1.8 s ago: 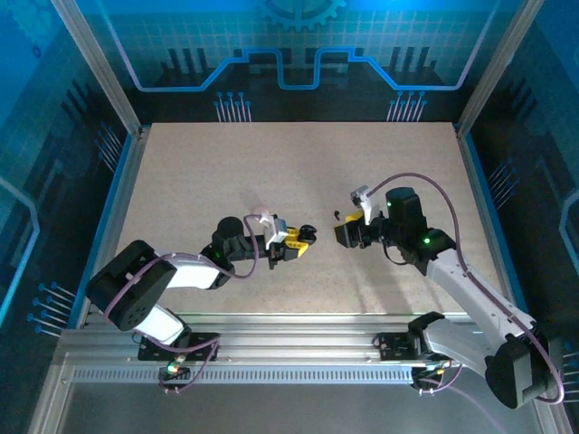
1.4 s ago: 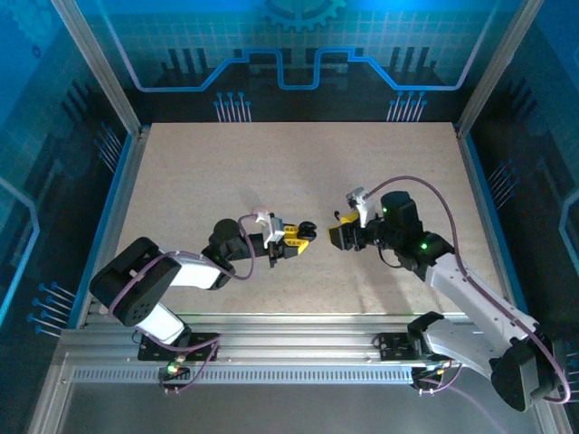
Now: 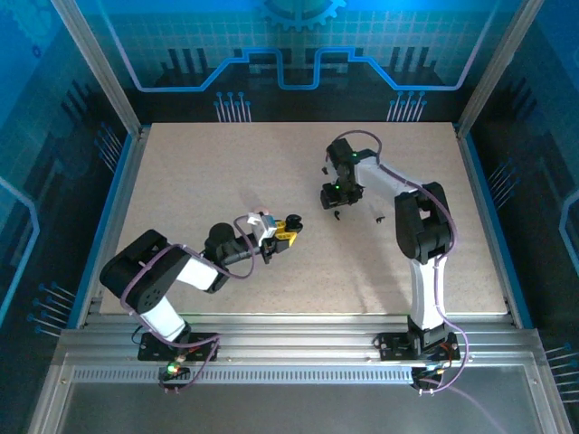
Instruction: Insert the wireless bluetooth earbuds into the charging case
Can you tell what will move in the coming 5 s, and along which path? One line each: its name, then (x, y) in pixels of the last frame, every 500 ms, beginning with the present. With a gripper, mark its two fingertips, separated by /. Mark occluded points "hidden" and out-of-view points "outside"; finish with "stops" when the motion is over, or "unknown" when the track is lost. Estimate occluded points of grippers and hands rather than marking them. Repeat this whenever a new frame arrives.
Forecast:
black earbud charging case: (293, 223) (293, 224) (292, 224) (291, 222) (293, 223) (307, 225) (323, 228) (328, 228) (329, 226) (330, 223) (331, 218)
black wireless earbud: (337, 215) (337, 215) (337, 215) (339, 218) (344, 227) hidden hidden hidden hidden hidden hidden
robot's left gripper: (292, 228)/(294, 232) (292, 229)/(294, 234) (291, 228)/(293, 232) (290, 226)/(292, 230) (289, 226)/(292, 230) (306, 230)/(308, 234) (321, 232)/(323, 236) (330, 232)/(332, 237) (329, 230)/(331, 235) (329, 228)/(332, 233) (330, 223)/(333, 228)
robot's right gripper: (328, 206)/(340, 203) (332, 211)/(342, 209) (333, 214)/(342, 212) (335, 214)/(340, 213) (341, 222)/(345, 222) (349, 237)/(353, 237) (351, 234)/(355, 234) (345, 225)/(348, 225) (347, 218)/(351, 218) (345, 213)/(349, 212) (336, 214)/(339, 213)

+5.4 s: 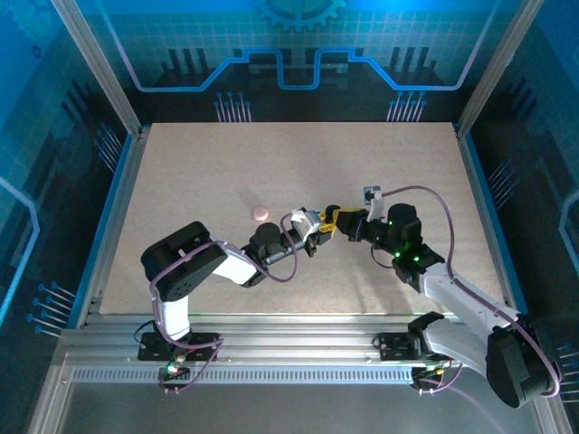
robot's right gripper: (335, 212)/(339, 212) (334, 212)/(342, 211) (337, 214)/(349, 213) (340, 217)/(355, 217) (342, 232)/(354, 232) (339, 230)/(347, 231) (335, 224)/(343, 225) (332, 222)/(340, 223) (328, 221)/(334, 222) (324, 219)/(331, 220) (323, 220)/(330, 220)

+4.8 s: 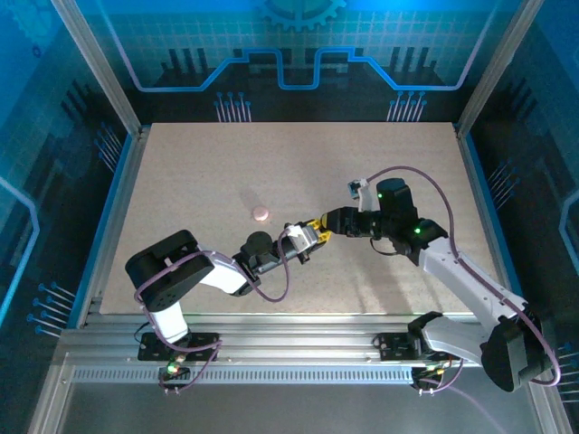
black earbud charging case: (327, 222) (327, 222) (327, 222) (326, 221) (327, 222) (318, 232) (312, 238) stops
black wireless earbud: hidden hidden hidden hidden (330, 225) (321, 235) (316, 240) stops
robot's left gripper: (326, 225)/(329, 230) (325, 225)/(328, 230) (325, 224)/(328, 229) (325, 224)/(328, 229) (324, 227)/(327, 232) (316, 236)/(319, 241) (310, 240)/(313, 245) stops
robot's right gripper: (323, 220)/(330, 220) (322, 219)/(329, 220) (321, 218)/(328, 219) (322, 220)/(329, 219) (338, 217)/(347, 216) (357, 218)/(369, 219) (361, 220)/(373, 219) (362, 220)/(376, 219) (371, 220)/(385, 218) (366, 214)/(380, 212) (367, 219)/(381, 217)

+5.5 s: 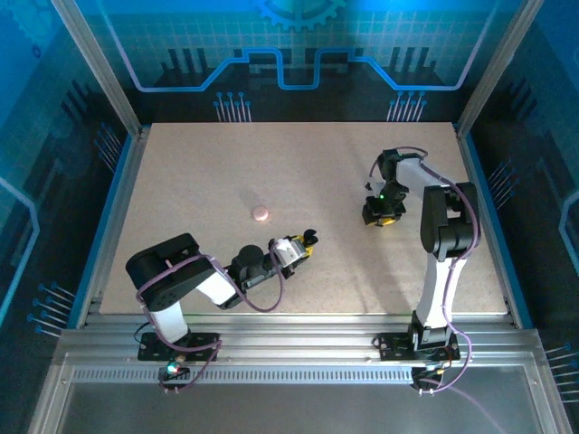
black wireless earbud: (379, 223) (378, 223) (379, 223) (381, 223) (382, 223) (382, 224) (383, 224) (383, 224) (378, 225) (361, 233) (360, 234)
robot's right gripper: (369, 225)/(382, 223) (368, 222)/(379, 217) (371, 226)/(381, 219) (375, 221)/(386, 216) (374, 218)/(386, 215) (376, 222)/(386, 218) (377, 225)/(384, 222) (379, 223)/(384, 221) (374, 219)/(379, 218) (364, 220)/(369, 219) (367, 222)/(373, 222)

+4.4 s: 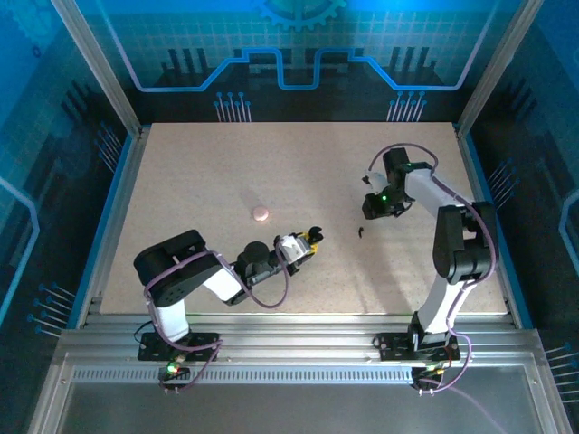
black earbud charging case: (315, 236) (314, 237) (313, 237) (313, 238) (312, 237) (311, 237) (312, 236) (317, 231) (320, 225) (322, 221) (323, 219)
black wireless earbud: (318, 239) (318, 239) (317, 240) (317, 240) (316, 240) (315, 240) (316, 239) (320, 233) (324, 228) (326, 225) (326, 223)
robot's left gripper: (312, 238)/(315, 243) (315, 238)/(318, 242) (314, 239)/(317, 244) (310, 239)/(313, 244) (309, 240)/(312, 244) (308, 239)/(311, 244) (309, 239)/(312, 244) (315, 234)/(318, 238) (318, 228)/(322, 232) (322, 224)/(325, 229) (323, 223)/(326, 227)
robot's right gripper: (367, 216)/(372, 215) (365, 223)/(370, 222) (363, 218)/(371, 217) (355, 232)/(362, 226) (355, 234)/(362, 229) (357, 235)/(360, 232) (355, 224)/(359, 221) (346, 217)/(350, 215) (338, 207)/(342, 206) (326, 214)/(329, 213) (329, 214)/(332, 213)

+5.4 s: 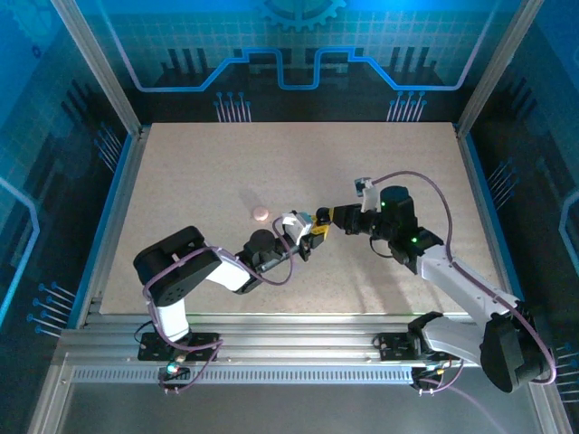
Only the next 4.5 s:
black earbud charging case: (323, 217) (324, 215) (324, 212) (323, 210) (323, 209) (322, 208) (322, 215) (325, 222) (326, 228) (327, 229)
black wireless earbud: (327, 221) (327, 219) (327, 216) hidden hidden hidden (327, 219) (329, 226) (330, 232) hidden
black wireless earbud: (326, 214) (327, 212) (322, 212) (321, 212) (321, 212) (320, 212) (319, 220) (322, 227) (323, 233) (323, 233)
robot's left gripper: (323, 221)/(326, 225) (323, 220)/(327, 224) (324, 216)/(328, 219) (323, 214)/(327, 218) (322, 212)/(325, 216) (322, 212)/(325, 216) (321, 220)/(324, 225) (324, 227)/(326, 232) (327, 232)/(328, 238) (327, 232)/(328, 238)
robot's right gripper: (331, 210)/(335, 210) (331, 203)/(334, 203) (328, 203)/(331, 203) (329, 204)/(333, 204) (329, 206)/(334, 206) (327, 208)/(339, 206) (337, 209)/(348, 206) (336, 219)/(344, 210) (329, 221)/(333, 211) (326, 227)/(328, 218)

